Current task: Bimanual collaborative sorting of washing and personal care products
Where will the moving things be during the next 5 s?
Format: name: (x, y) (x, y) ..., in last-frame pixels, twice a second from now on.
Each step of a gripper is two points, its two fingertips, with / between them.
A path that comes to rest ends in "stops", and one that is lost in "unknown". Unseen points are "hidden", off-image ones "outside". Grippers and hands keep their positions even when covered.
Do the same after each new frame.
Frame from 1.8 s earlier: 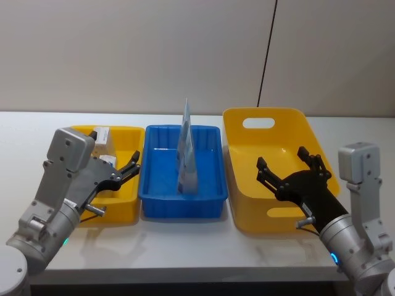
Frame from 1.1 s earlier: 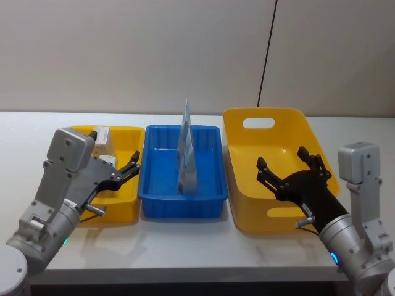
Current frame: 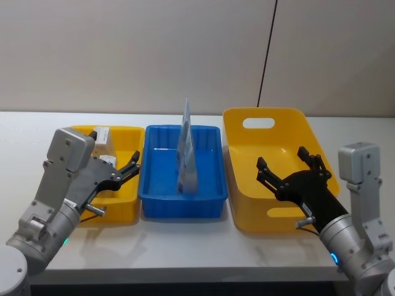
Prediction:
robot's left gripper: (96, 134)/(136, 154) (96, 134)/(136, 154) (96, 134)/(136, 154) (93, 139)/(133, 157) (86, 150)/(124, 169) (84, 156)/(119, 176) (83, 160)/(117, 179) (83, 163)/(116, 182) (83, 165)/(115, 184) (88, 168)/(110, 180) (92, 171)/(105, 178)

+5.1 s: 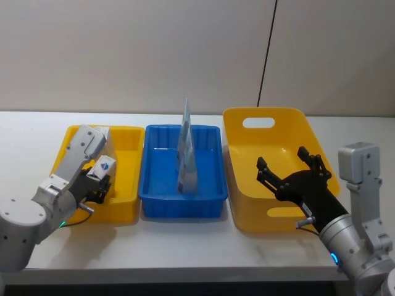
white soap box with blue logo: (103, 175) (102, 169) (106, 149) (121, 145) (143, 158) (162, 189) (165, 204) (166, 207) (168, 209) (172, 213) (175, 215)
robot's left gripper: (92, 171)/(105, 178) (92, 165)/(104, 173) (95, 142)/(106, 152) (113, 131)/(123, 144) (137, 142)/(144, 158) (156, 171)/(160, 189) (161, 187)/(164, 204) (162, 189)/(165, 207) (163, 191)/(166, 208) (170, 196)/(171, 214) (172, 198)/(173, 216)

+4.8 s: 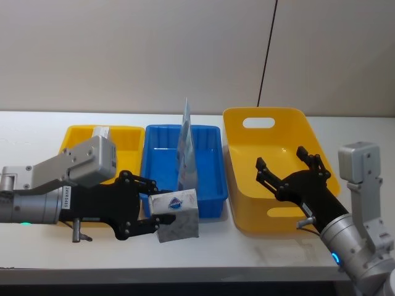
robot's right gripper: (260, 160)/(299, 148) (252, 165)/(289, 147) (243, 179)/(275, 152) (236, 204)/(258, 167) (229, 236)/(240, 189) (213, 265)/(213, 210) (203, 272)/(198, 217) (228, 269)/(222, 215) (224, 249)/(222, 196) (210, 236)/(212, 185) (200, 236)/(202, 187)

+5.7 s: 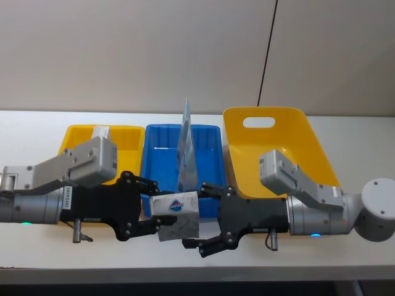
white soap box with blue logo: (175, 216) (175, 216) (177, 216) (186, 213) (199, 206) (218, 198) (236, 167) (257, 136) (273, 127) (282, 123) (275, 135)
robot's left gripper: (173, 198)/(174, 217) (173, 198)/(174, 217) (173, 198)/(174, 217) (173, 189)/(175, 228) (170, 182)/(174, 232) (156, 164)/(167, 209) (136, 141)/(156, 178) (113, 123)/(141, 153) (94, 114)/(128, 138) (88, 112)/(123, 135) (86, 112)/(122, 134)
robot's right gripper: (183, 241)/(186, 193) (177, 237)/(180, 204) (178, 229)/(179, 213) (183, 224)/(185, 208) (198, 218)/(201, 204) (216, 210)/(220, 197) (232, 179)/(239, 168) (251, 147)/(260, 139) (270, 132)/(281, 126) (276, 132)/(287, 128) (275, 134)/(287, 130)

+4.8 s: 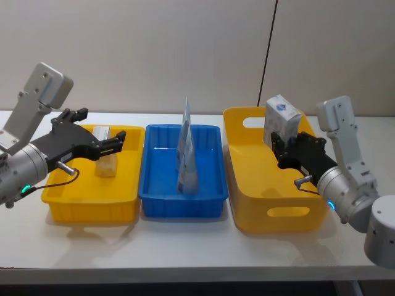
white soap box with blue logo: (282, 125) (264, 150) (247, 176) stops
robot's right gripper: (276, 133)/(287, 129) (269, 136)/(292, 127) (262, 138)/(298, 126) (234, 142)/(269, 128) (202, 151)/(238, 135) (192, 152)/(229, 137) (180, 161)/(217, 146) (174, 158)/(210, 144) (170, 156)/(206, 142) (171, 158)/(205, 145) (180, 156)/(198, 149)

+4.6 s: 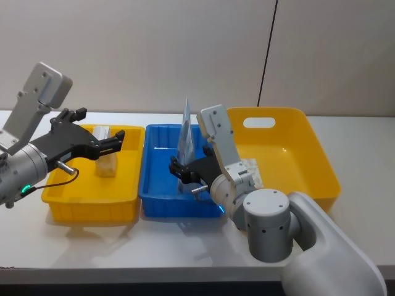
light blue and white tube: (188, 164) (188, 163) (188, 163) (189, 148) (195, 135) (223, 125) (252, 115) (274, 114) (268, 148) (268, 173) (277, 186)
robot's right gripper: (173, 158)/(204, 146) (182, 156)/(196, 150) (188, 154)/(191, 153) (189, 146)/(192, 144) (199, 109)/(202, 108) (239, 80)/(242, 79) (272, 81)/(275, 80) (284, 94)/(287, 93) (278, 100)/(298, 96) (266, 107)/(303, 98) (247, 118)/(283, 107)

